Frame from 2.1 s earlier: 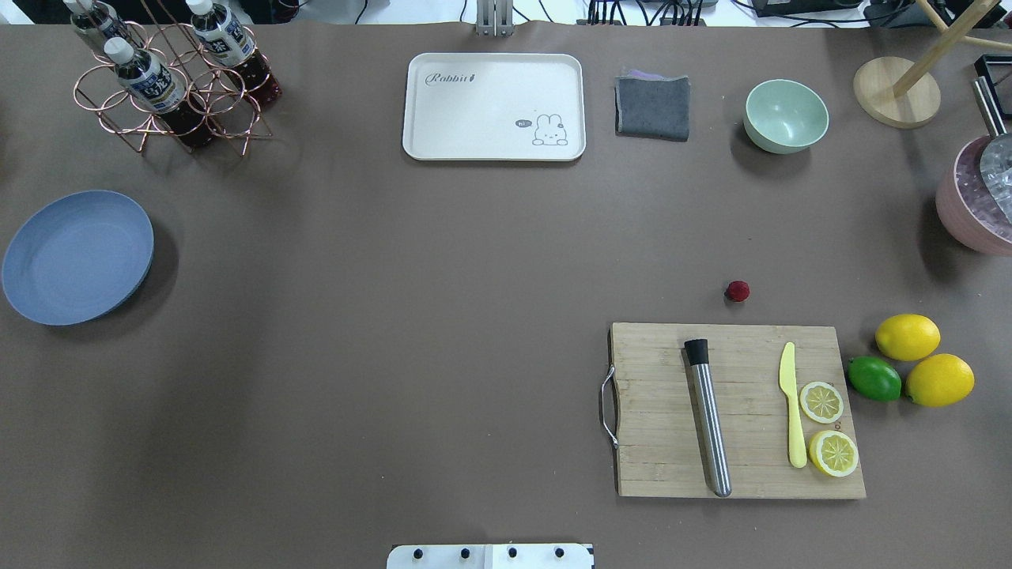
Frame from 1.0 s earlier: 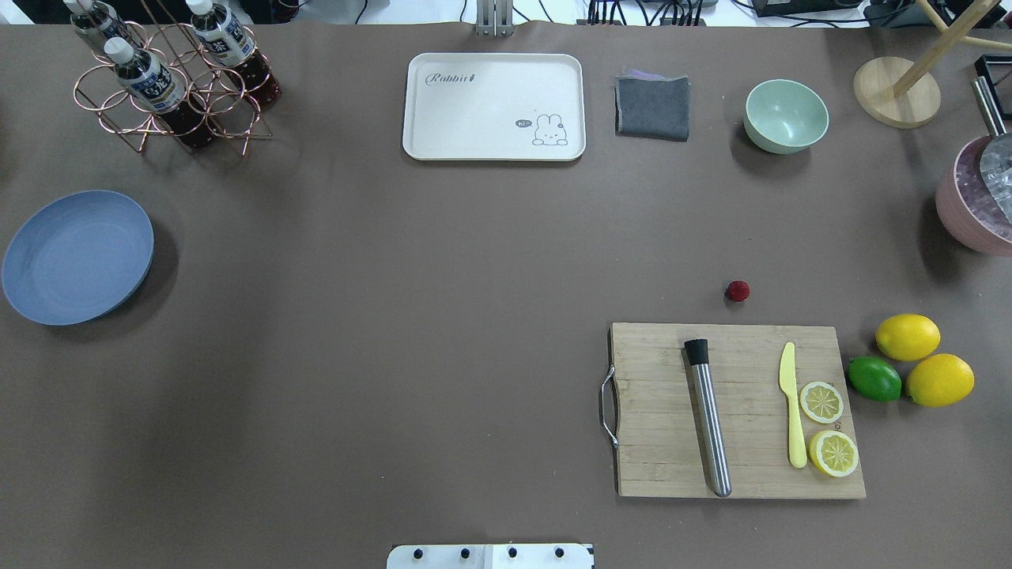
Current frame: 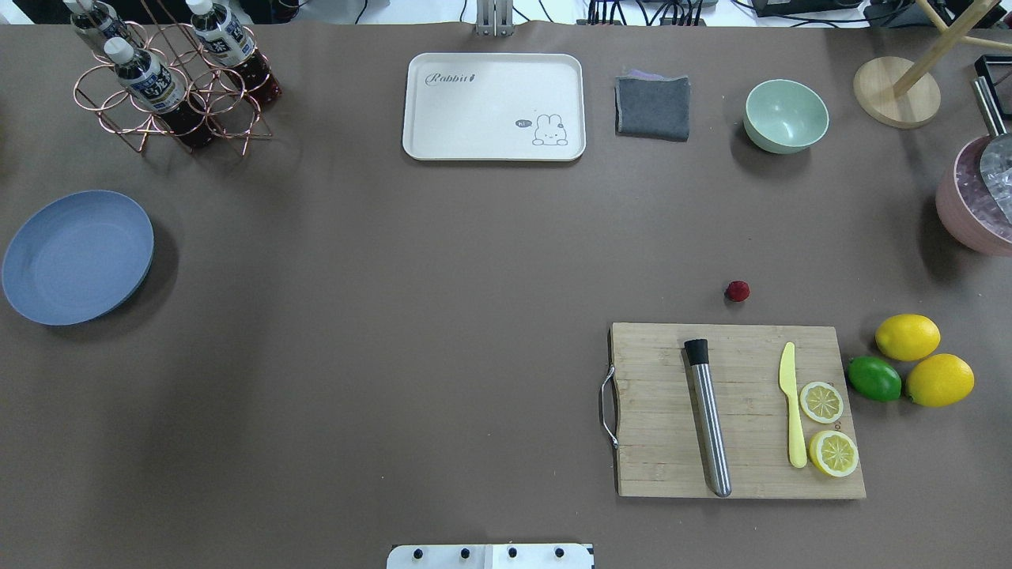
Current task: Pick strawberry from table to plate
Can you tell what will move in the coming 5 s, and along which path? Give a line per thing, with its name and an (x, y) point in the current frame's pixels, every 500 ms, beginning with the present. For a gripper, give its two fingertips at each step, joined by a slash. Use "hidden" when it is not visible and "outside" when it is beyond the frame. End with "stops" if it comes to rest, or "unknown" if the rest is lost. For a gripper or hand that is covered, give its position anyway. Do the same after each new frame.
robot's left gripper: outside outside outside outside outside outside outside outside outside/(24, 217) outside/(32, 231) outside/(39, 245)
robot's right gripper: outside outside outside outside outside outside (1002, 163)/outside (914, 178)/(974, 185) (872, 192)/(933, 201) (834, 200)/(895, 210) (814, 205)/(875, 216)

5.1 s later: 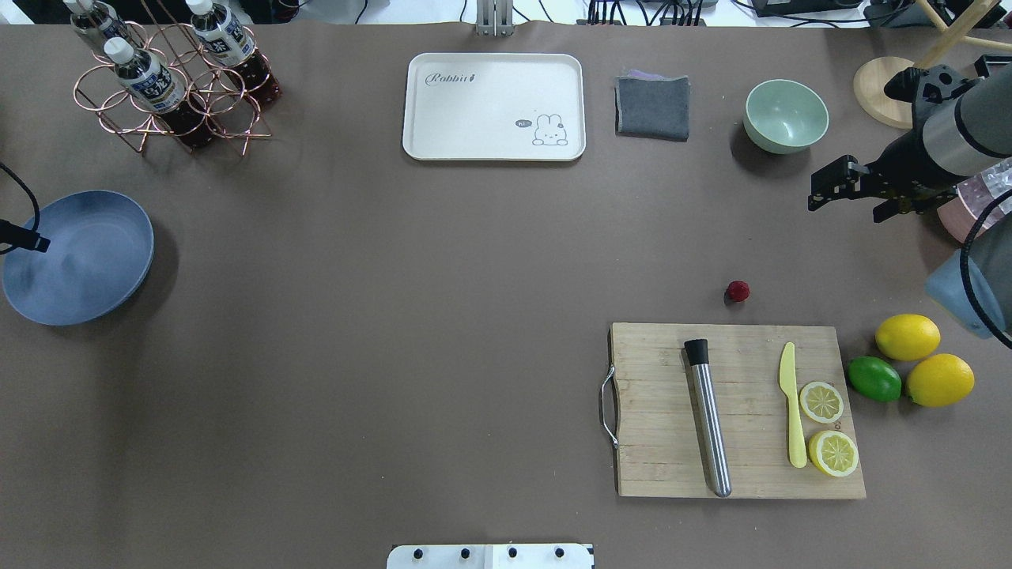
blue plate: (78, 258) (80, 260) (98, 273) (143, 260) (202, 225) (338, 225) (459, 255) (475, 274) (491, 293) (491, 303) (489, 310)
red strawberry: (737, 291) (737, 291) (737, 291) (737, 291) (737, 291) (737, 291) (737, 291) (737, 291) (737, 291) (734, 284) (727, 269)
robot's left gripper: outside/(41, 247) (11, 242)/(46, 253) (45, 255)/(52, 257) (98, 236)/(99, 236) (183, 214)/(185, 214) (285, 230)/(287, 230) (383, 262)/(386, 262) (410, 287)/(412, 286) (415, 299)/(418, 299) (415, 302)/(418, 301) (395, 294)/(435, 289)
robot's right gripper: (812, 205)/(874, 216) (804, 206)/(864, 217) (799, 204)/(860, 214) (797, 202)/(858, 213) (781, 205)/(842, 214) (742, 243)/(801, 247) (716, 281)/(774, 280) (717, 293)/(774, 290) (715, 293)/(767, 291) (724, 290)/(743, 289) (717, 269)/(736, 269)

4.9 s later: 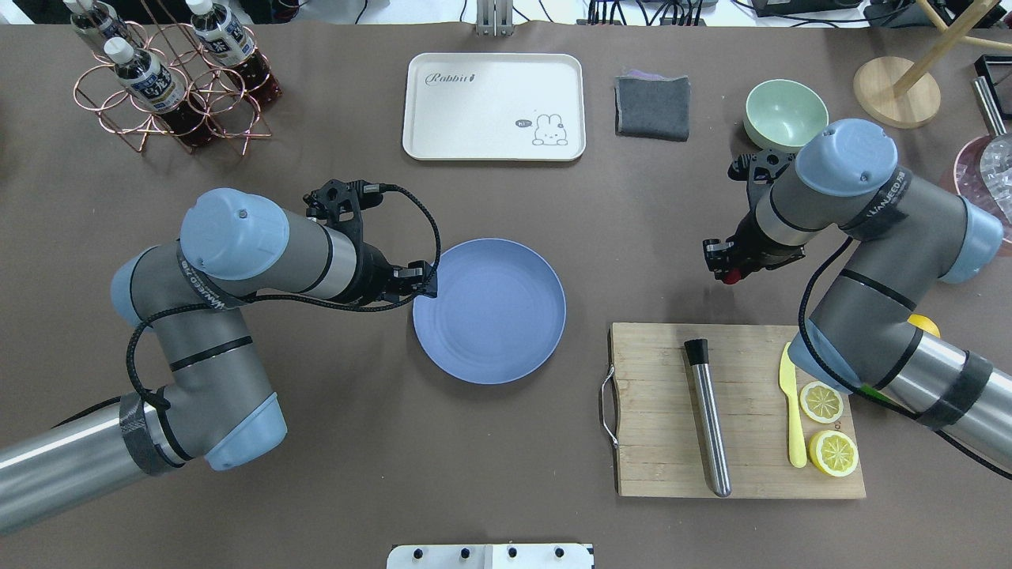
red strawberry: (731, 273) (706, 248) (655, 242) (552, 290) (511, 303) (494, 306) (489, 308) stops
robot's left gripper: (400, 295)/(432, 291) (346, 273)/(400, 274) (232, 206)/(282, 230) (137, 198)/(190, 221) (43, 205)/(95, 227) outside/(14, 234) outside outside outside outside outside
robot's right gripper: (718, 273)/(738, 273) (695, 247)/(715, 248) (617, 249)/(638, 251) (542, 290)/(564, 292) (499, 303)/(520, 304) (485, 305)/(505, 306) (471, 310)/(504, 311) (492, 289)/(556, 294) (712, 238)/(779, 232) (978, 209)/outside outside

